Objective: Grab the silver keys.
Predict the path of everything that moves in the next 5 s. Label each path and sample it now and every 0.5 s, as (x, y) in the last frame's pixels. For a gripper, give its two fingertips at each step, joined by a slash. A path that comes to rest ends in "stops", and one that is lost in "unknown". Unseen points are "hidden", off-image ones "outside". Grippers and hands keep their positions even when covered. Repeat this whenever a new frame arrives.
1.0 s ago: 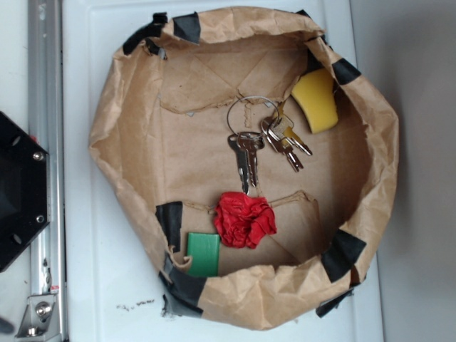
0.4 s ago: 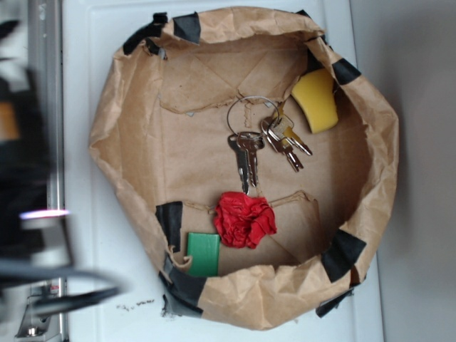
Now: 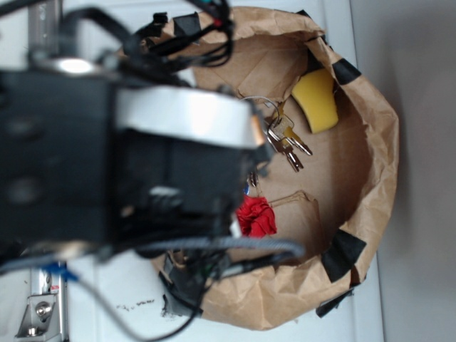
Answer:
robot's right gripper: (189, 133)/(213, 223) (228, 105)/(259, 175) (235, 111)/(263, 176) (234, 111)/(263, 175) (218, 84)/(254, 139) (233, 67)/(271, 117) (252, 83)/(284, 134) (242, 108)/(254, 165) (239, 118)/(248, 155) (241, 117)/(246, 135) (226, 96)/(237, 143)

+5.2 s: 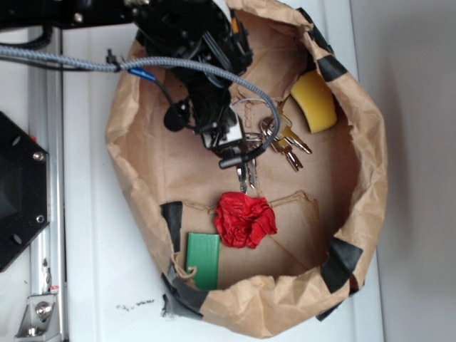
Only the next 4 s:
robot's right gripper: (224, 84)/(237, 140) (238, 78)/(253, 135) (247, 100)/(260, 156) (250, 110)/(261, 150) (249, 122)/(254, 139) (250, 121)/(254, 136) (249, 117)/(255, 133) (238, 142)/(245, 162) (235, 156)/(241, 176)

